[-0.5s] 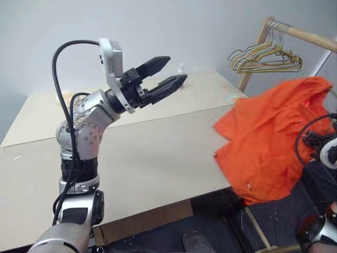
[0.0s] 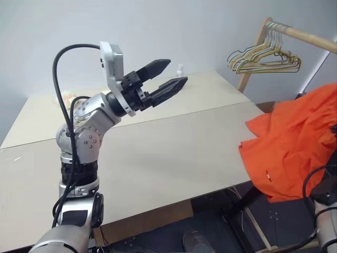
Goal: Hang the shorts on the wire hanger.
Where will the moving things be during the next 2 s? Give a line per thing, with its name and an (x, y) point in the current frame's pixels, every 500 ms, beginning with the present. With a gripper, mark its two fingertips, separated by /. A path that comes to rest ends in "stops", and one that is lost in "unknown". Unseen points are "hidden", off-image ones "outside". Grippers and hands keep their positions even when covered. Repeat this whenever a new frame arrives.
orange shorts: (296, 144) (299, 156) (301, 163) (299, 163) (317, 191)
left gripper: (171, 61)/(187, 77) (170, 63)/(187, 80) (169, 64)/(186, 82) (148, 80)/(168, 94) (131, 129)/(145, 150)

